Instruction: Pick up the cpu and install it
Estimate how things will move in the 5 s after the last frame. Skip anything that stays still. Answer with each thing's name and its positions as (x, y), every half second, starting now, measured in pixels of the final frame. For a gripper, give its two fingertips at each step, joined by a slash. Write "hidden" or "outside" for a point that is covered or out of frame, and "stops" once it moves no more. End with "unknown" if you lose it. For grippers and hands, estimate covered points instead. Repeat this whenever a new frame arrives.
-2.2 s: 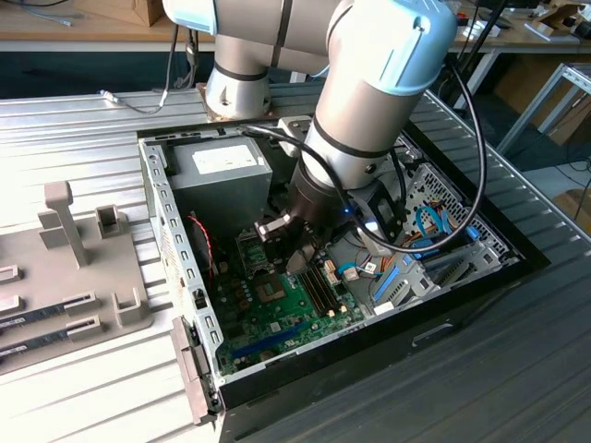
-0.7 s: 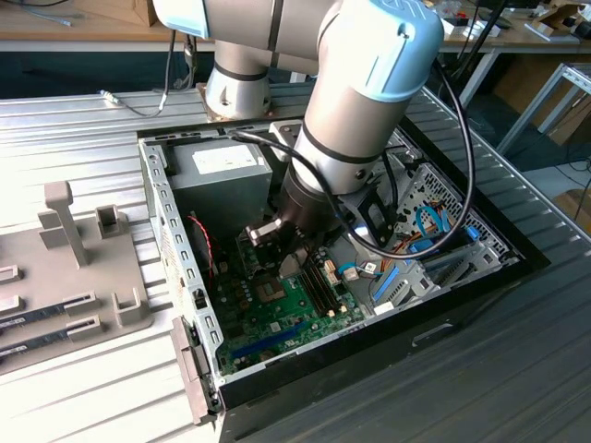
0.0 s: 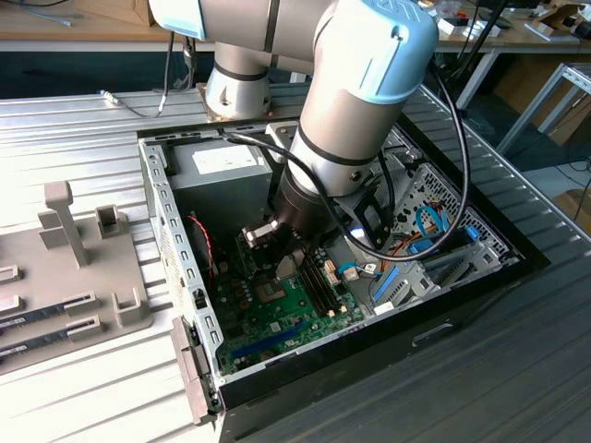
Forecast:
cpu chip: (281, 269) (281, 269) (281, 267) (283, 264) (286, 260) (290, 257) (296, 252) (297, 253) (294, 255) (289, 257) (285, 260)
gripper: (294, 264)/(269, 272) (293, 264)/(268, 272) (294, 263)/(269, 271) (295, 260)/(270, 267) (299, 256)/(274, 264) (303, 252)/(279, 259) (308, 248)/(285, 255) (309, 248)/(285, 255) (309, 248)/(285, 255) (309, 248)/(285, 255) (296, 256)/(272, 263)

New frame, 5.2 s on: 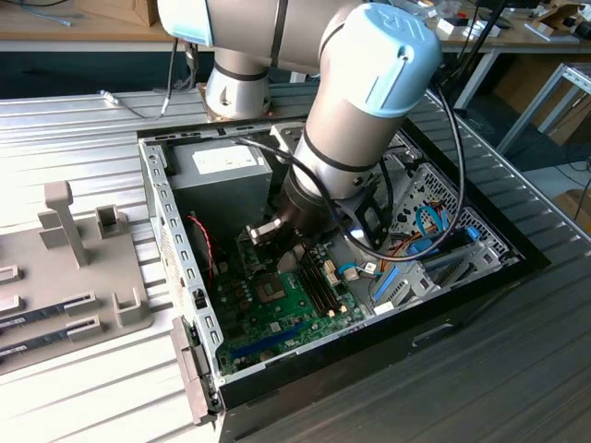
cpu chip: (283, 261) (277, 268) (274, 274) (272, 279) (270, 284) (270, 285) (269, 287) stops
gripper: (294, 258)/(270, 265) (289, 264)/(265, 271) (285, 269)/(261, 276) (284, 274)/(260, 281) (282, 279)/(258, 286) (282, 282)/(259, 289) (282, 282)/(258, 289) (281, 283)/(257, 290) (280, 286)/(256, 293) stops

